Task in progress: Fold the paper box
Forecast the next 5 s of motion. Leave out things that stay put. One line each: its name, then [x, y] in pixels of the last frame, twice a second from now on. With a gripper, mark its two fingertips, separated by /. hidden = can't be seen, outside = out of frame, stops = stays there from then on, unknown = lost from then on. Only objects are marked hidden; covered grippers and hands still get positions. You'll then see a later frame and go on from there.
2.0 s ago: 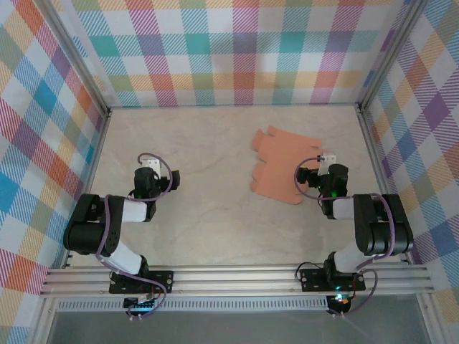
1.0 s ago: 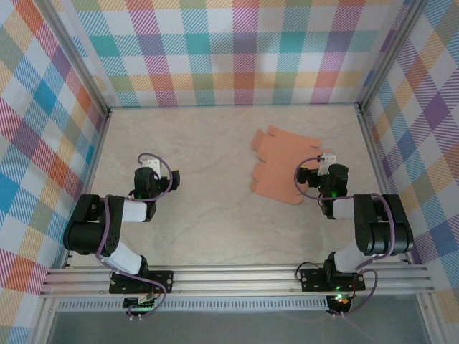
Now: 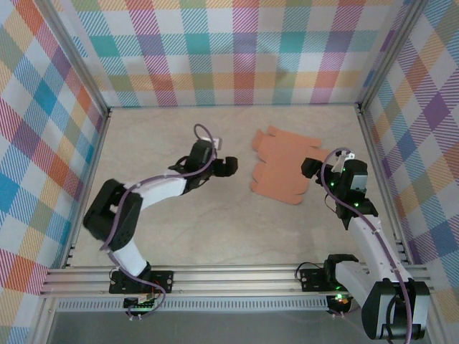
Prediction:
salmon paper box: [287, 164] [287, 164] [287, 164] [273, 168] [259, 172] [252, 177] [252, 177] [252, 177] [250, 176] [246, 175] [245, 175]
robot's left gripper: [215, 161]/[234, 162] [249, 165]/[260, 165] [256, 168]/[259, 168] [258, 168]/[258, 168] [234, 171]/[234, 171] [216, 172]/[227, 174] [229, 183]/[251, 182] [227, 194]/[243, 191] [222, 192]/[238, 190] [217, 180]/[234, 177] [212, 178]/[233, 177]
robot's right gripper: [307, 160]/[328, 167] [300, 163]/[319, 170] [300, 165]/[319, 172] [300, 166]/[319, 173] [298, 168]/[317, 176] [293, 164]/[311, 170] [282, 140]/[298, 145] [276, 145]/[288, 150] [276, 150]/[283, 154] [275, 166]/[280, 168] [275, 158]/[288, 160]

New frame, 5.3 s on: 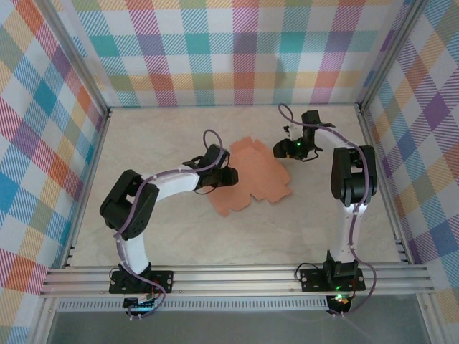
robot's left gripper: [226, 179]/[235, 178] [227, 184]/[234, 183] [219, 178]/[234, 178] [224, 142]/[239, 146] [237, 132]/[246, 135] [236, 134]/[247, 137] [241, 137]/[247, 139] [240, 131]/[248, 134] [243, 125]/[248, 127] [244, 133]/[248, 135] [247, 140]/[247, 140]
robot's right gripper: [274, 155]/[283, 156] [268, 160]/[274, 160] [272, 161]/[272, 161] [263, 157]/[263, 157] [262, 153]/[262, 152] [261, 155]/[261, 155] [262, 151]/[262, 151] stops

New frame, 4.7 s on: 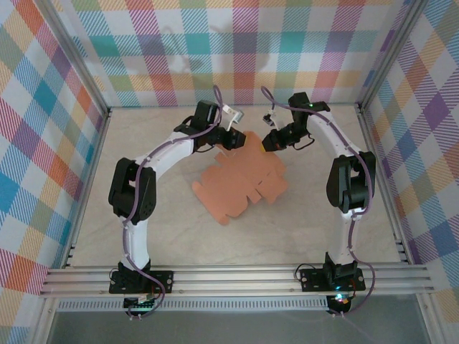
salmon paper box: [240, 176] [241, 176] [242, 175] [245, 174] [246, 180] [252, 177] [260, 167] [263, 153] [255, 167] [235, 186] [234, 187]
robot's left gripper: [245, 139]/[247, 140] [248, 141]/[248, 141] [252, 143]/[252, 143] [241, 140]/[256, 149] [193, 147]/[212, 145] [194, 149]/[212, 147] [194, 153]/[211, 149] [190, 154]/[206, 149] [177, 158]/[192, 151] [170, 161]/[185, 153] [181, 156]/[188, 151]
robot's right gripper: [261, 150]/[261, 150] [264, 151]/[264, 151] [263, 151]/[263, 151] [266, 148]/[266, 148] [267, 158]/[267, 158] [271, 157]/[271, 157] [272, 144]/[272, 143] [266, 132]/[267, 132] [256, 145]/[256, 145] [236, 159]/[236, 159] [234, 161]/[234, 161]

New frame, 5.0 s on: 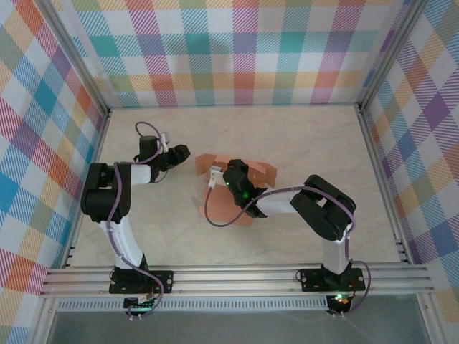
salmon paper box: [234, 187] [234, 189] [234, 191] [235, 193] [240, 199] [243, 201] [243, 203] [241, 204] stops
robot's left gripper: [180, 156]/[188, 151] [199, 156]/[203, 154] [200, 170]/[204, 168] [203, 179]/[207, 178] [207, 179]/[213, 181] [210, 184]/[218, 188] [211, 187]/[220, 193] [213, 189]/[221, 194] [215, 188]/[221, 192] [215, 187]/[221, 190] [216, 185]/[221, 187]
robot's right gripper: [234, 161]/[234, 161] [234, 162]/[234, 162] [233, 163]/[233, 163] [232, 165]/[232, 165] [236, 171]/[236, 171] [237, 173]/[237, 173] [238, 175]/[238, 175] [236, 176]/[236, 176] stops

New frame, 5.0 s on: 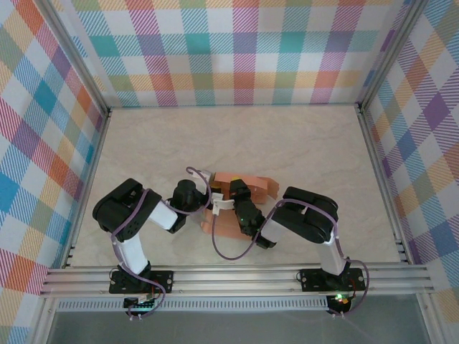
robot's left gripper: [216, 185]/[221, 187] [219, 184]/[220, 184] [219, 183]/[223, 185] [216, 184]/[222, 187] [209, 187]/[221, 194] [198, 189]/[216, 196] [203, 193]/[214, 198] [203, 190]/[213, 193] [214, 189]/[219, 192] [219, 189]/[223, 192] [222, 186]/[225, 188]

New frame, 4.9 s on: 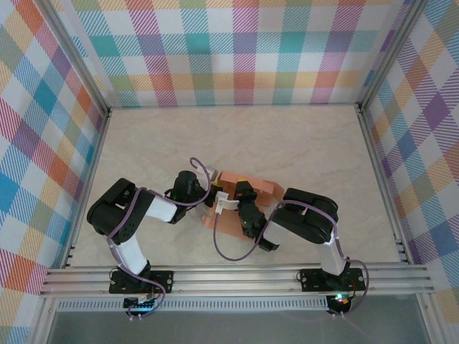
salmon paper box: [242, 204] [242, 203] [242, 199] [236, 188] [228, 178] [212, 183] [203, 188] [207, 190] [211, 192] stops
robot's left gripper: [221, 186]/[224, 188] [224, 185]/[226, 186] [225, 183]/[225, 183] [216, 176]/[216, 176] [213, 165]/[213, 165] [199, 164]/[199, 164] [195, 169]/[195, 169] [200, 174]/[200, 174] [199, 173]/[199, 174] [203, 168]/[204, 172] [204, 161]/[208, 172]
robot's right gripper: [240, 180]/[240, 180] [241, 179]/[241, 179] [234, 191]/[236, 180] [227, 186]/[241, 164] [251, 143]/[276, 137] [269, 144]/[290, 150] [258, 161]/[275, 172] [256, 164]/[271, 176] stops

